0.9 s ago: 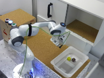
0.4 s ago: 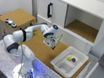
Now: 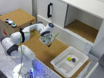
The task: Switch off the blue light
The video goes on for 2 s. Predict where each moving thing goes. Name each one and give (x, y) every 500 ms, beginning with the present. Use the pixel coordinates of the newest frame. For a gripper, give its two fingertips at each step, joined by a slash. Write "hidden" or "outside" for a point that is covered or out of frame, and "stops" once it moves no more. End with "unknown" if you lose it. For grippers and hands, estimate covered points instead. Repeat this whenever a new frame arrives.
gripper: (48, 42)/(43, 38) (43, 37)/(39, 33) (37, 31)/(33, 28) (30, 21)/(24, 20) (21, 15)/(15, 16)

